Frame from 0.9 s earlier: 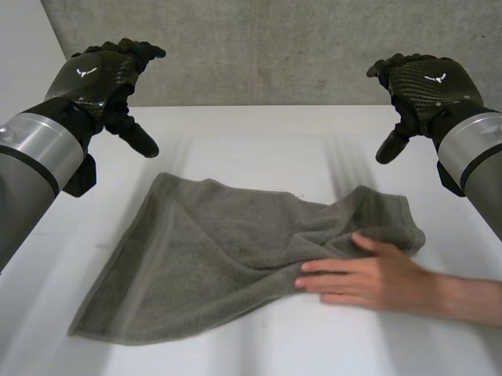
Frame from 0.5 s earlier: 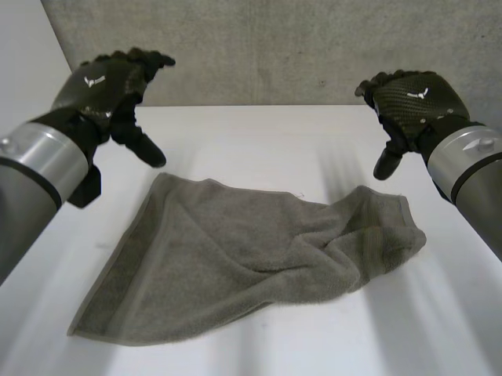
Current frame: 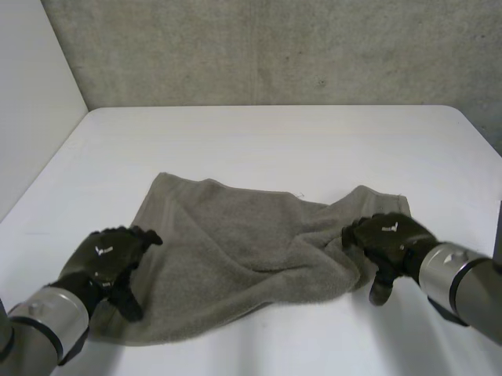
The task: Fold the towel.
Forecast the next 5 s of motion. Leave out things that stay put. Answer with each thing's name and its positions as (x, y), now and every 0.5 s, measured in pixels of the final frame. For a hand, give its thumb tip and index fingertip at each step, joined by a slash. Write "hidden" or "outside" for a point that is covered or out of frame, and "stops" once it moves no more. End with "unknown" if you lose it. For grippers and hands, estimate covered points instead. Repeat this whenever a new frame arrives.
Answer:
gray towel: (229, 252) (229, 252) (242, 210) (255, 168) (267, 144) (274, 189) (276, 215) (270, 211) (264, 208) (262, 198) (267, 177)
left robot hand: (136, 316)/(160, 241) (150, 345)/(173, 278) (144, 250)/(162, 201) (138, 156)/(151, 123) (136, 94)/(145, 75) (151, 166)/(161, 146) (159, 206)/(169, 186) (158, 199)/(168, 180) (157, 191)/(166, 174) (153, 177)/(162, 161) (144, 150)/(154, 135)
right robot hand: (377, 301)/(345, 245) (362, 287)/(343, 261) (367, 215)/(349, 190) (371, 142)/(356, 119) (373, 97)/(359, 74) (364, 159)/(347, 133) (357, 199)/(339, 172) (352, 208)/(336, 182) (346, 217)/(332, 193) (353, 204)/(341, 181) (379, 157)/(367, 136)

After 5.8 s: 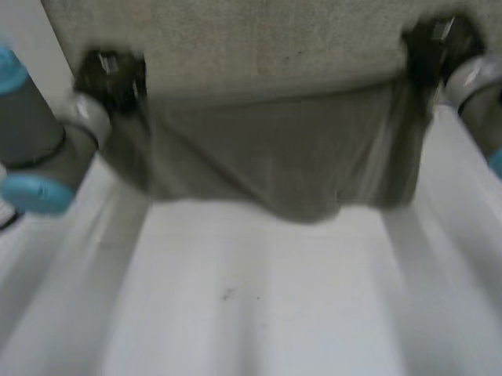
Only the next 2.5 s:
gray towel: (275, 145) (268, 163) (262, 181) (258, 191) (257, 190) (272, 226)
left robot hand: (130, 107)/(141, 94) (134, 160)/(144, 142) (137, 213)/(148, 189) (133, 244)/(144, 219) (119, 240)/(129, 221) (75, 269)/(97, 237)
right robot hand: (421, 82)/(409, 64) (407, 141)/(393, 122) (393, 200)/(377, 181) (389, 234)/(372, 215) (398, 231)/(381, 212) (472, 251)/(442, 229)

